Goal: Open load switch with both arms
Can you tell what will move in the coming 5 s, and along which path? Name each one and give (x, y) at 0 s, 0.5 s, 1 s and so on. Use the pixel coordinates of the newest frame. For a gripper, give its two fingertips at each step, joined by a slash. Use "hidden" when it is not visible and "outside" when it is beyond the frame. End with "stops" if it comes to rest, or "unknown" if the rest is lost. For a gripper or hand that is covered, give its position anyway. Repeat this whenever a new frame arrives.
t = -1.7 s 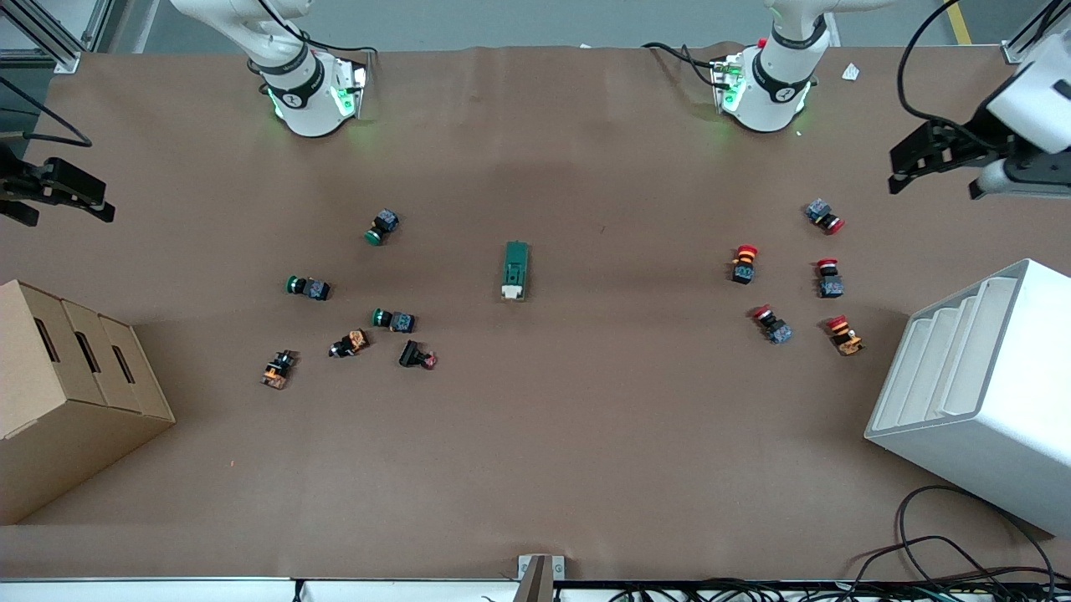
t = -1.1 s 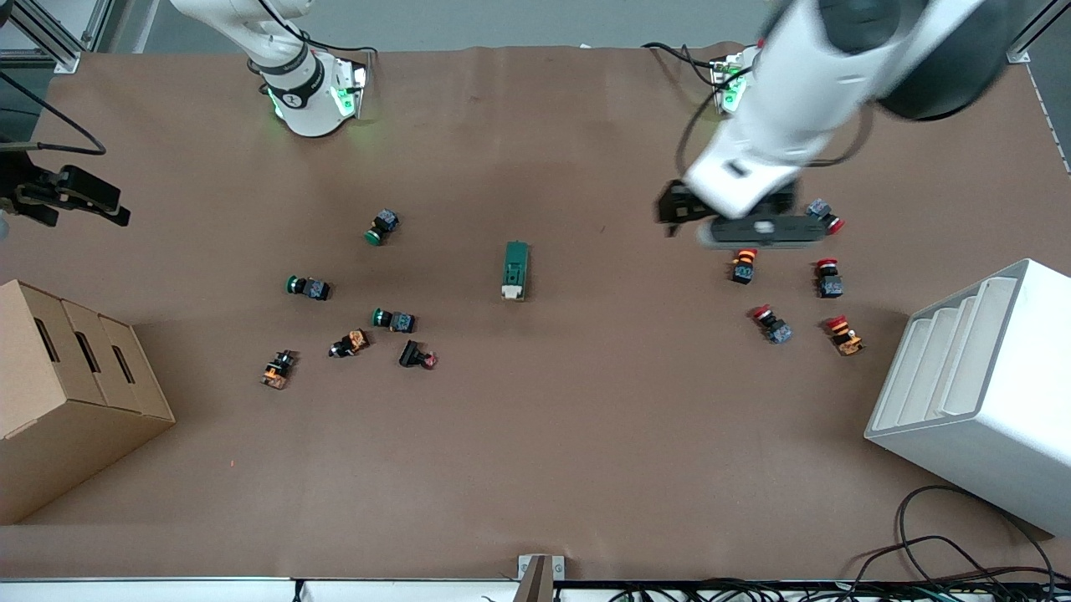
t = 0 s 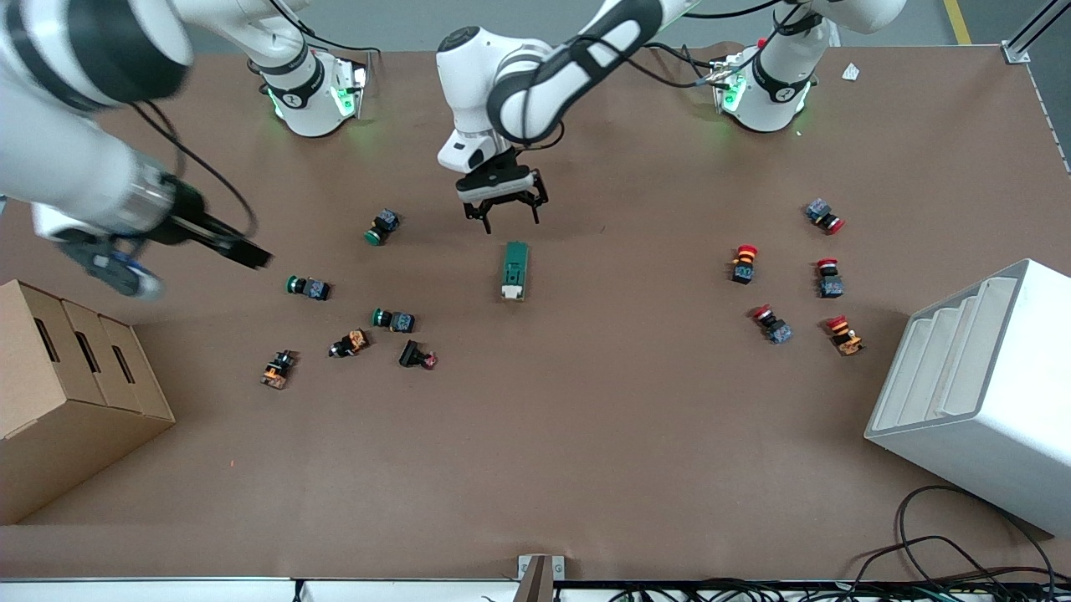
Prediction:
robot's left gripper: (490, 231)/(534, 222) (483, 252)/(525, 249) (490, 252)/(531, 255) (501, 256)/(542, 258) stops
robot's right gripper: (223, 230)/(269, 260) (341, 260)/(376, 298) (416, 276)/(437, 321) (467, 283)/(486, 325) (492, 269)/(505, 311) (498, 262)/(511, 303) (498, 242)/(511, 283) (493, 227)/(508, 268) (501, 212)/(518, 252) stops

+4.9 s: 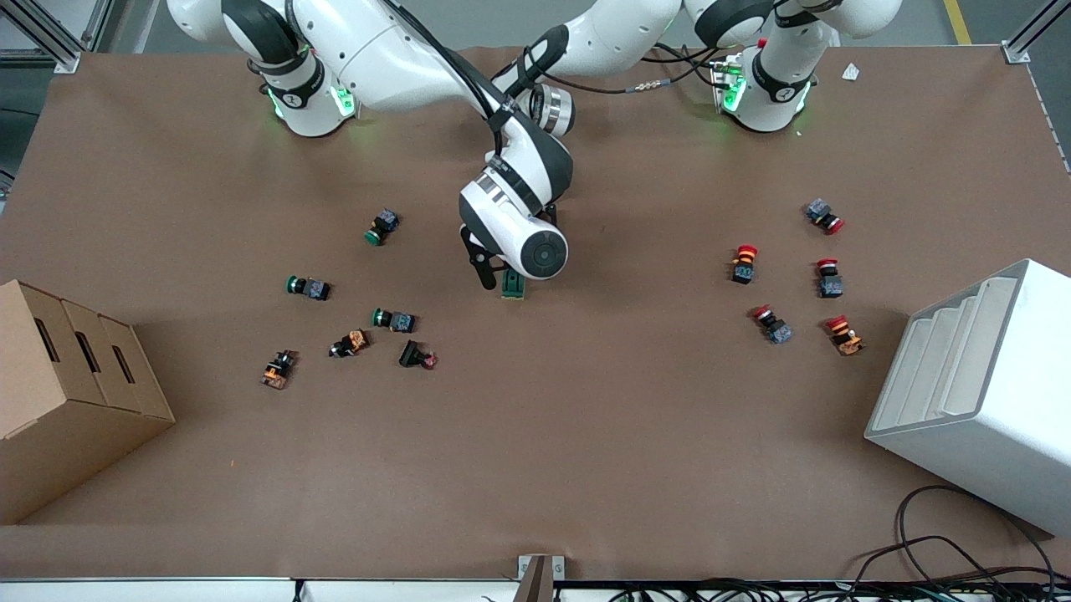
robot's left gripper: (500, 251)/(540, 254) (501, 252)/(540, 253) (500, 255)/(542, 251) (481, 262)/(527, 247) (555, 290)/(602, 258) (731, 335)/(779, 293) (878, 349)/(940, 321) (991, 270)/(1059, 257) (988, 216)/(1062, 212) (954, 185)/(1028, 184) (924, 180)/(999, 181)
robot's right gripper: (498, 209)/(515, 248) (441, 246)/(470, 285) (315, 329)/(363, 352) (171, 359)/(228, 365) (113, 357)/(175, 356) (106, 342)/(169, 342) (98, 327)/(161, 327) (93, 327)/(157, 327) (78, 317)/(143, 318) (72, 316)/(137, 318) (56, 317)/(123, 319)

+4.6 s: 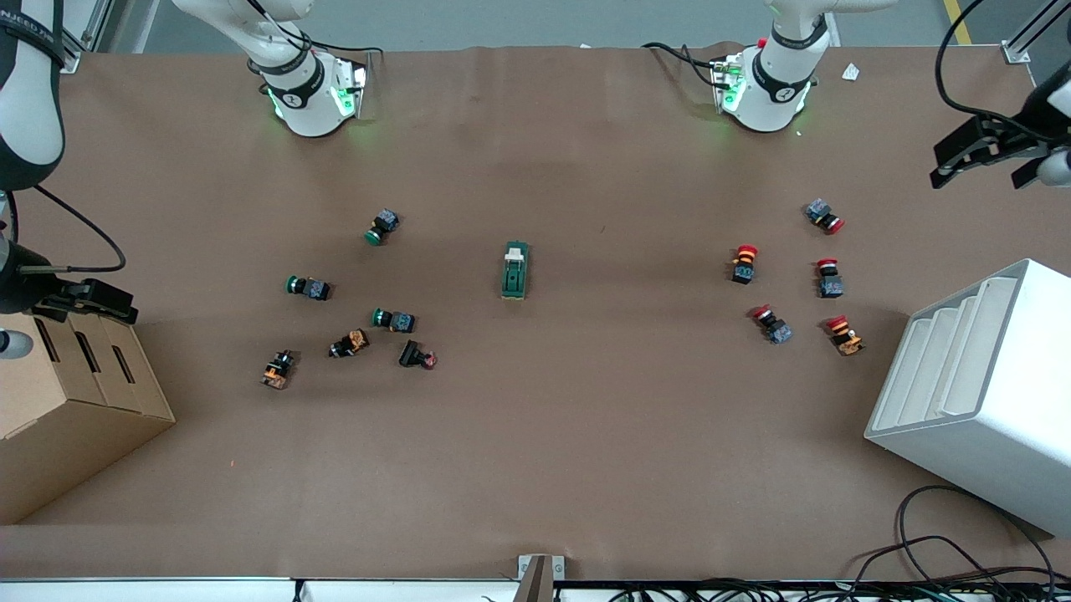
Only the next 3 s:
robot's right gripper: (67, 316)/(132, 317) (55, 317)/(121, 319) (78, 303)/(143, 304) (81, 282)/(147, 282) (70, 256)/(137, 256) (57, 220)/(126, 221) (47, 203)/(117, 204)

